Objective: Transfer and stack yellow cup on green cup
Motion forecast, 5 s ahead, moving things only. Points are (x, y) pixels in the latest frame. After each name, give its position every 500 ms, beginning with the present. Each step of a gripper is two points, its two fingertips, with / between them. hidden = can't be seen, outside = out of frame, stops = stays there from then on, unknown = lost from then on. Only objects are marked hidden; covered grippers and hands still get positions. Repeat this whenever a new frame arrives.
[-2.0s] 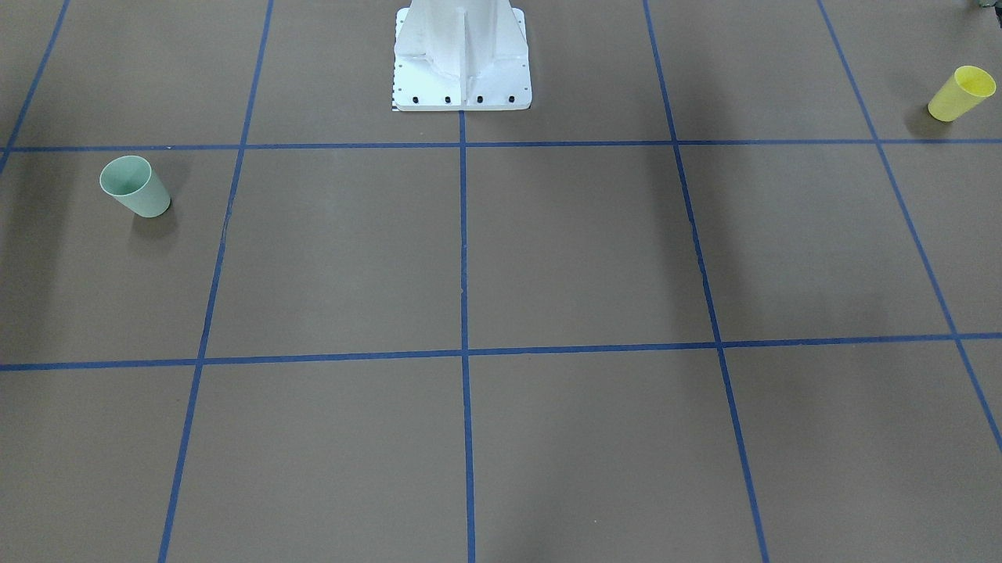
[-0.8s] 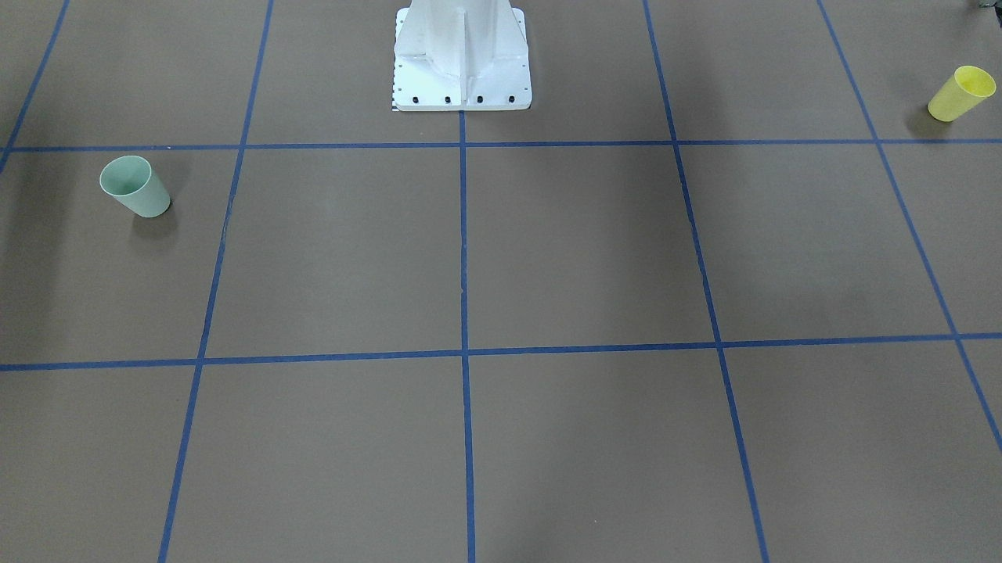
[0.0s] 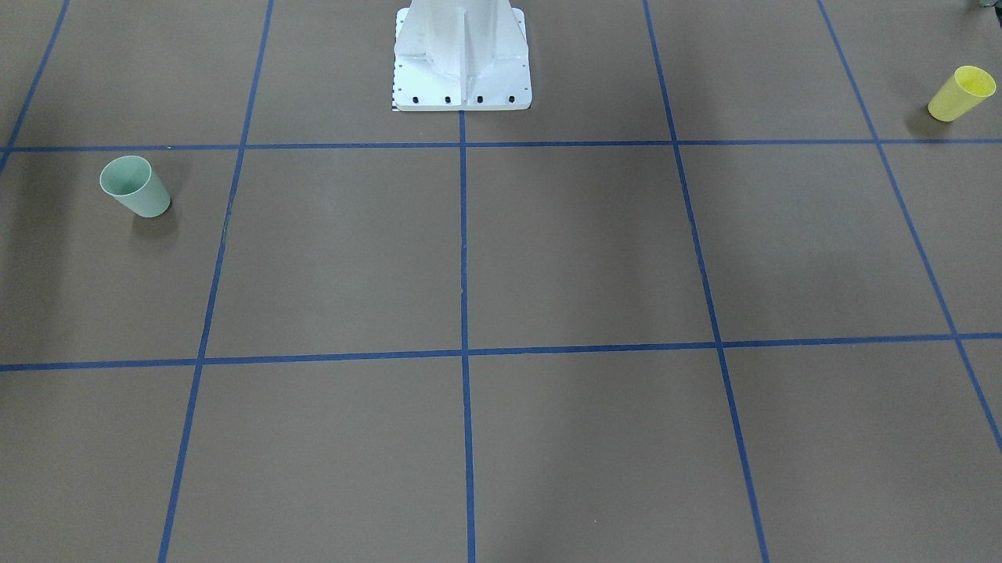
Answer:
robot's left gripper: outside outside outside/(983, 88) (955, 41)/(947, 95) (942, 53)/(954, 99) (920, 74)/(939, 115) (925, 73)/(946, 112) (934, 78)/(956, 116) (949, 78)/(971, 115) (961, 77)/(984, 112) (986, 73)/outside

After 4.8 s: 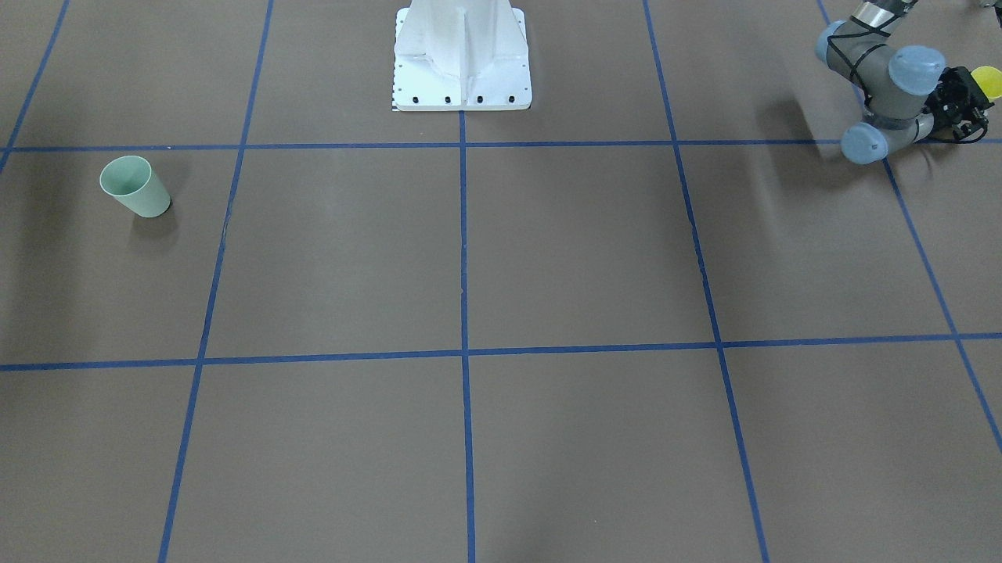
yellow cup: (975, 92) hidden hidden hidden hidden hidden hidden (647, 216) (607, 205) (545, 187) (484, 170)
robot's left gripper: (971, 77)/(991, 107) outside outside outside outside outside (894, 280)/(843, 258) (706, 253)/(668, 221) (569, 214)/(537, 179) (504, 188)/(475, 154) (476, 193)/(447, 160)
robot's right gripper: outside outside outside outside outside (50, 294)/outside (244, 292)/(180, 305) (380, 259)/(324, 268) (435, 240)/(381, 250) (454, 212)/(401, 226) (462, 195)/(410, 210)

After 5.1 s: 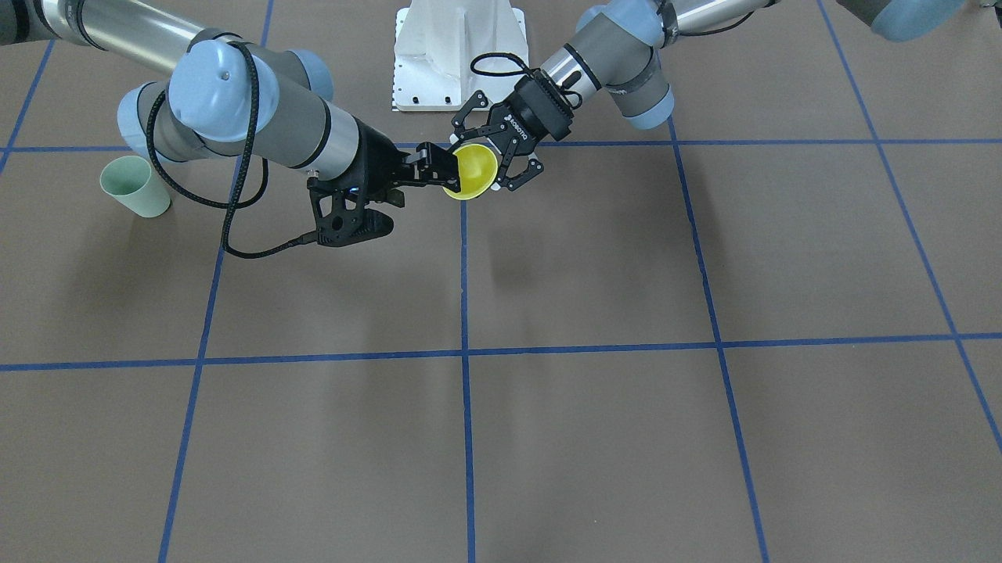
yellow cup: (473, 167) (464, 164) (456, 161) (455, 161) (453, 161) (450, 160) (448, 161) (445, 163) (442, 168) (429, 181) (371, 235)
robot's left gripper: (472, 192)/(443, 159) (456, 187)/(427, 152) (455, 186)/(426, 151) (455, 186)/(426, 152) (452, 185)/(422, 150) (448, 185)/(419, 149) (447, 186)/(418, 151) (445, 187)/(415, 151) (452, 190)/(412, 142) (456, 193)/(415, 146) (478, 201)/(436, 156)
robot's right gripper: (463, 193)/(412, 207) (466, 184)/(418, 197) (459, 184)/(419, 194) (453, 181)/(423, 189) (452, 180)/(423, 188) (446, 183)/(425, 188) (437, 185)/(424, 189) (433, 186)/(427, 188) (430, 187)/(427, 188) (418, 198)/(415, 199) (362, 251)/(359, 252)

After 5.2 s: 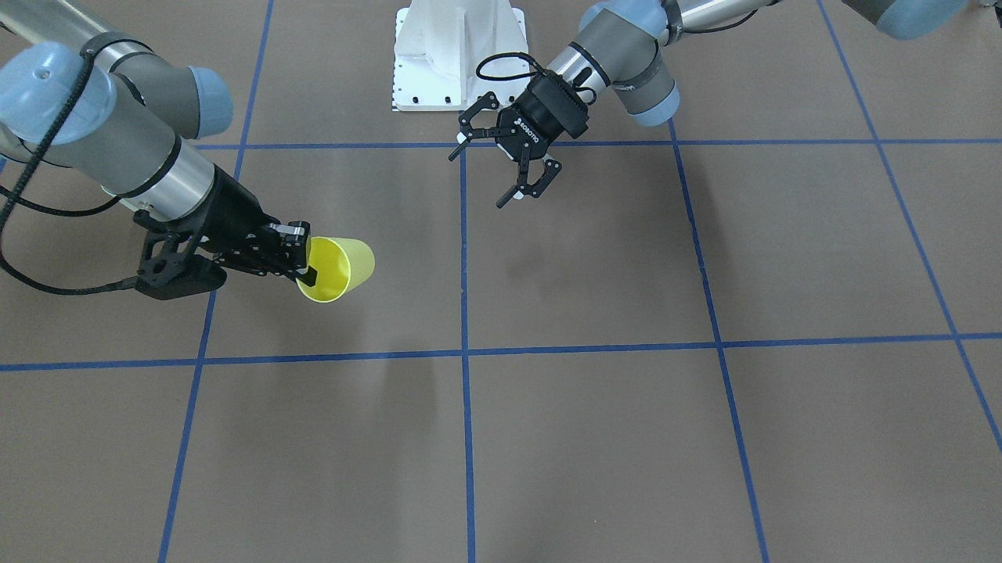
yellow cup: (335, 267) (204, 245) (77, 223) (78, 189) (80, 156) (90, 157) (100, 158) (110, 159) (111, 163) (117, 170) (125, 177)
robot's left gripper: (495, 204)/(452, 161) (573, 201)/(523, 168) (642, 229)/(584, 207) (677, 242)/(618, 223) (683, 246)/(624, 228) (686, 251)/(627, 233) (688, 255)/(630, 238) (689, 256)/(631, 239) (689, 256)/(631, 240) (690, 256)/(631, 240) (728, 269)/(669, 252)
robot's right gripper: (323, 285)/(320, 286) (186, 300)/(182, 300) (54, 239)/(49, 240) (22, 187)/(17, 187) (64, 175)/(60, 175) (76, 175)/(73, 175) (85, 175)/(81, 176) (95, 177)/(91, 177) (93, 181)/(89, 181) (109, 182)/(88, 185) (118, 171)/(56, 181)

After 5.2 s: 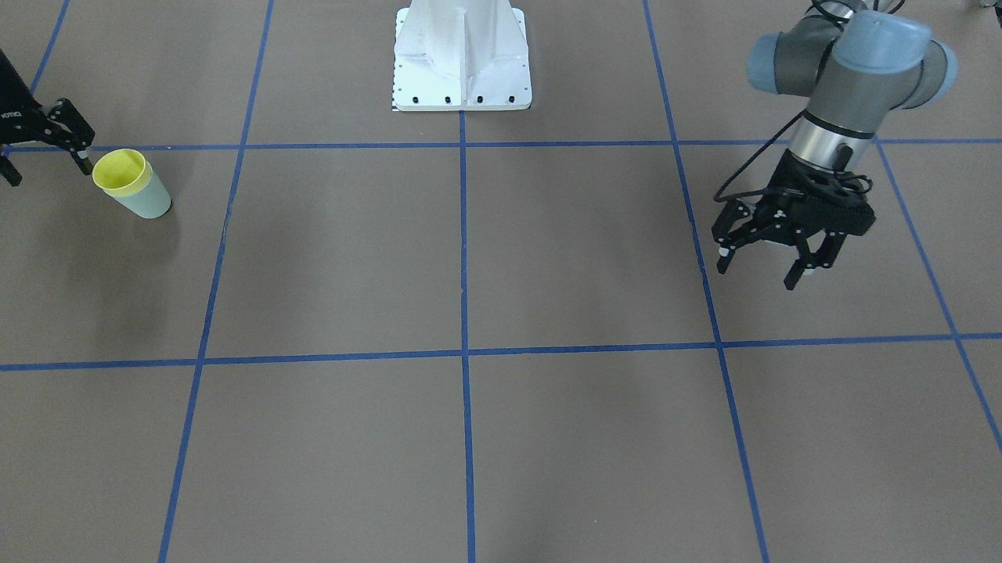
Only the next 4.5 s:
robot's left gripper: (783, 286)/(721, 270) (981, 300)/(900, 284) outside outside outside outside outside outside stops
robot's right gripper: (98, 182)/(33, 192) (26, 222)/outside outside outside outside outside stops

